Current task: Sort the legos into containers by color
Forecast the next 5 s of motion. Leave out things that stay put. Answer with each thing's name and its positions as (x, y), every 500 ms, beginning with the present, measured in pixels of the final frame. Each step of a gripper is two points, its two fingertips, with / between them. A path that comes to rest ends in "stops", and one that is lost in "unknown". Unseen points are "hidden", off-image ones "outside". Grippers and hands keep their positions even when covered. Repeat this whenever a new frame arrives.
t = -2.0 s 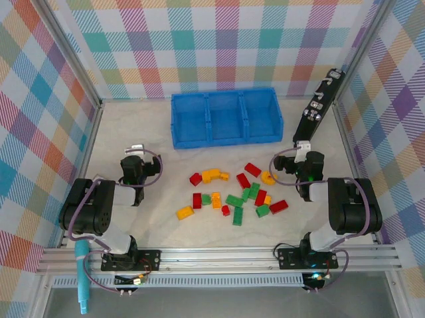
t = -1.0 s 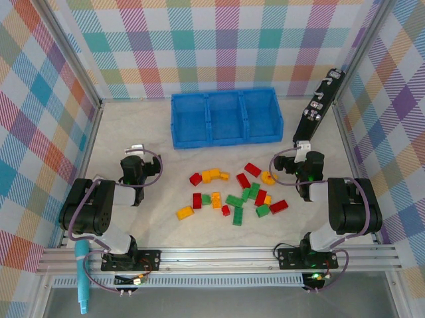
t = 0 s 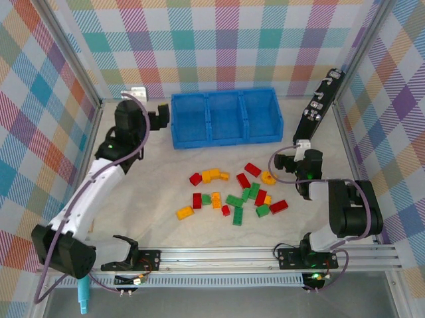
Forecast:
round yellow lego: (268, 178) (268, 178) (268, 178) (268, 178) (269, 178) (270, 178) hidden hidden hidden hidden (261, 124)
robot's left gripper: (131, 107)/(160, 106) (136, 124)/(163, 129) (139, 128)/(166, 134) (138, 128)/(165, 134) (138, 129)/(165, 135) (137, 130)/(165, 136) (137, 129)/(164, 135) (132, 127)/(160, 134) (131, 126)/(159, 133) stops
robot's right gripper: (279, 154)/(300, 153) (277, 133)/(298, 139) (264, 172)/(285, 181) (262, 178)/(282, 186) (261, 179)/(279, 183) (264, 178)/(276, 180) (264, 145)/(277, 145) (255, 117)/(267, 116) (256, 123)/(267, 122) (254, 122)/(268, 122) (260, 115)/(277, 118)

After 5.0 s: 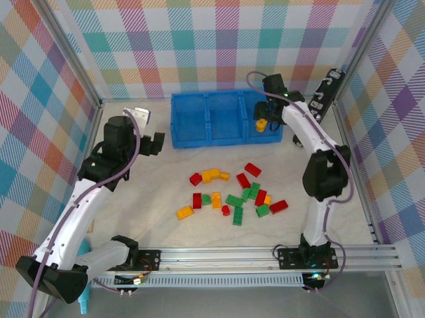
long red lego brick: (279, 207) (279, 207) (279, 207) (280, 208) (281, 211) hidden hidden hidden hidden hidden (229, 131)
robot's left gripper: (129, 125)/(158, 133) (126, 125)/(156, 132) (124, 125)/(153, 131) (126, 125)/(156, 131) (127, 125)/(156, 132) (126, 126)/(155, 132) (128, 126)/(157, 132) (137, 135)/(164, 140) (161, 160)/(185, 164) (178, 180)/(199, 181) (184, 177)/(201, 182)
robot's right gripper: (260, 116)/(278, 118) (275, 156)/(289, 166) (278, 196)/(289, 210) (273, 200)/(284, 213) (276, 208)/(283, 216) (277, 163)/(284, 166) (240, 112)/(247, 110) (227, 126)/(233, 123) (224, 127)/(232, 123) (225, 131)/(236, 126) (239, 144)/(252, 140)

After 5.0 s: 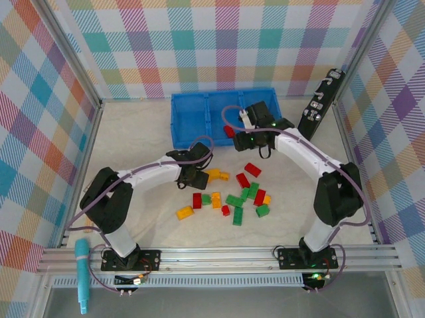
long red lego brick: (252, 170) (252, 170) (252, 170) (252, 170) (252, 170) (252, 170) hidden hidden (254, 116) (236, 110) (222, 118)
robot's left gripper: (184, 177)/(201, 182) (188, 179)/(200, 185) (194, 182)/(199, 185) (200, 159)/(206, 163) (221, 114)/(228, 117) (216, 118)/(222, 119) (215, 116)/(227, 119) (198, 95)/(215, 100) (157, 145)/(177, 153) (149, 167)/(169, 174) (150, 167)/(170, 176)
robot's right gripper: (238, 144)/(251, 140) (245, 161)/(259, 158) (250, 163)/(265, 161) (249, 169)/(264, 166) (248, 168)/(262, 166) (247, 168)/(262, 165) (249, 171)/(261, 169) (253, 172)/(259, 171) (254, 138)/(260, 136) (234, 116)/(240, 114) (220, 124)/(226, 122)

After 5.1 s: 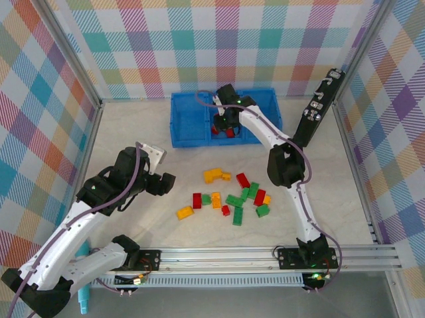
long red lego brick: (220, 120) (222, 132) stops
small yellow lego brick: (266, 199) (266, 199) (266, 199) (266, 199) (266, 200) (268, 200) hidden hidden hidden hidden (250, 123)
robot's left gripper: (150, 167)/(170, 176) (152, 167)/(172, 177) (157, 165)/(176, 175) stops
robot's right gripper: (220, 127)/(226, 124) (224, 133)/(237, 128) (267, 184)/(283, 187) (264, 198)/(277, 206) (263, 198)/(272, 202) (264, 198)/(268, 200) (273, 182)/(278, 184) (263, 124)/(268, 125) (255, 110)/(260, 110) (254, 118)/(265, 118) (250, 148)/(262, 145)

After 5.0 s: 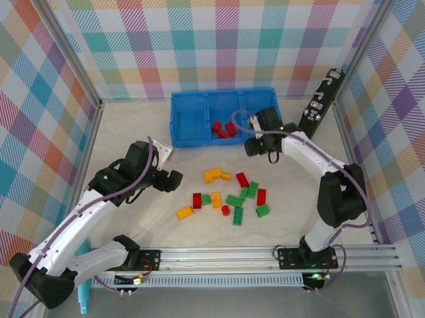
long red lego brick: (242, 180) (242, 180) (243, 180) (244, 176) hidden hidden (227, 131) hidden hidden hidden hidden
long yellow lego brick: (185, 213) (185, 213) (185, 213) (185, 213) (185, 213) (185, 213) (185, 213) (185, 215) (186, 217) (198, 201) (228, 160)
robot's left gripper: (157, 165)/(177, 175) (158, 165)/(178, 175) (159, 165)/(179, 176) (160, 167)/(180, 176) (157, 174)/(176, 183) (160, 187)/(180, 191) (164, 204)/(184, 202) (176, 207)/(195, 212) (181, 208)/(197, 216) (186, 215)/(192, 217) (204, 190)/(210, 193)
robot's right gripper: (250, 149)/(262, 146) (236, 171)/(248, 167) (239, 183)/(247, 180) (234, 146)/(239, 144) (230, 119)/(236, 117) (224, 122)/(231, 119) (219, 132)/(232, 127) (219, 125)/(232, 119) (222, 134)/(235, 128) (223, 133)/(237, 127) (241, 136)/(256, 132)

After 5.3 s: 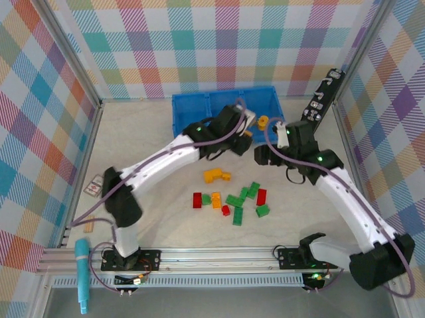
long yellow lego brick: (246, 135) (262, 123) (263, 123) (266, 126) (268, 130) stops
square green lego brick: (263, 211) (263, 211) (263, 211) (263, 211) (264, 211) (265, 211) hidden hidden hidden hidden (191, 130)
robot's left gripper: (240, 137)/(246, 140) (250, 115)/(255, 117) (256, 108)/(262, 111) (253, 107)/(265, 113) (250, 102)/(264, 111) (224, 95)/(242, 106) (185, 123)/(204, 133) (147, 140)/(172, 147) (129, 157)/(156, 164) (143, 175)/(167, 178) (161, 190)/(183, 189)
robot's right gripper: (258, 153)/(276, 151) (269, 193)/(286, 200) (266, 209)/(280, 221) (262, 206)/(275, 218) (258, 205)/(272, 216) (259, 209)/(267, 213) (264, 176)/(271, 177) (241, 113)/(248, 111) (209, 101)/(215, 97) (190, 130)/(194, 125) (190, 134)/(196, 124)

